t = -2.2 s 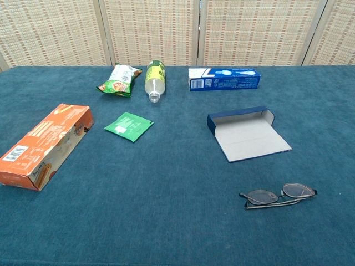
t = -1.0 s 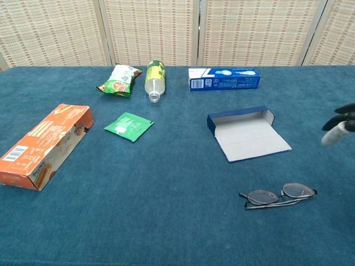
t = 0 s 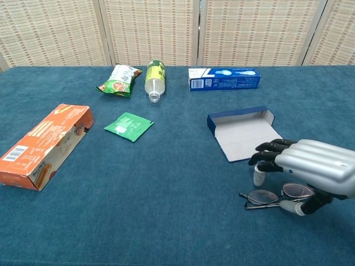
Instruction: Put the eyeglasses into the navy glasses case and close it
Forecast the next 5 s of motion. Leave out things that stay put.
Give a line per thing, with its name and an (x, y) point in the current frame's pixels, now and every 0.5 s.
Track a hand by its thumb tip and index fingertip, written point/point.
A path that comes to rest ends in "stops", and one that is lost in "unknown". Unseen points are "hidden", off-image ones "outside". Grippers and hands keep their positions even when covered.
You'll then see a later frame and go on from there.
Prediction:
thin-framed eyeglasses: (278, 196) (278, 197) (273, 176) (273, 131) (257, 127) (253, 137) (251, 135) (245, 128) (241, 126) (239, 125) (236, 123)
five-fingered robot hand: (281, 204)/(258, 184) (275, 202)/(259, 189) (276, 178)/(269, 173) (275, 131)/(271, 128) (258, 127)/(251, 117) (258, 135)/(234, 90) (254, 137)/(229, 97) (240, 129)/(216, 92) (240, 126)/(216, 89) (252, 122)/(228, 84) (246, 121)/(222, 84)

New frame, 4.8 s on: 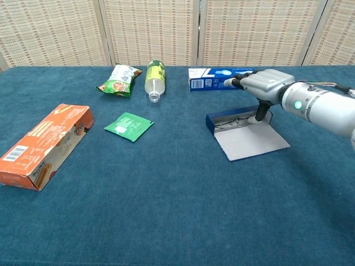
thin-framed eyeglasses: (237, 123) (235, 122) (235, 122) (235, 122) (235, 122) (230, 120) (227, 119) (227, 119) (227, 119) (240, 129) (261, 142)
navy glasses case: (246, 132) (244, 131) (243, 131) (243, 131) (243, 131) (238, 128) (234, 124) (233, 121) (233, 121) (246, 130) (265, 140)
five-fingered robot hand: (248, 120)/(224, 84) (245, 122)/(220, 85) (270, 130)/(240, 89) (281, 143)/(250, 101) (280, 149)/(248, 107) (273, 144)/(244, 105) (266, 136)/(238, 98) (255, 131)/(247, 120) (255, 129)/(253, 124) (269, 134)/(267, 129) (292, 136)/(289, 132)

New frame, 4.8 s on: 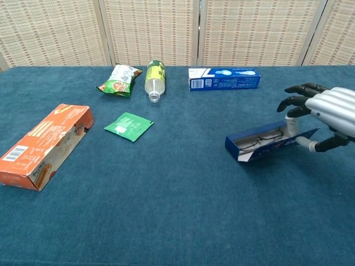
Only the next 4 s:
navy glasses case: (267, 141) (261, 139) (255, 137) (251, 137) stops
five-fingered robot hand: (297, 139)/(293, 135) (283, 130)/(280, 126) (268, 123)/(261, 116) (256, 122)/(239, 104) (258, 128)/(232, 95) (262, 141)/(238, 116) (261, 143)/(244, 123) outside outside

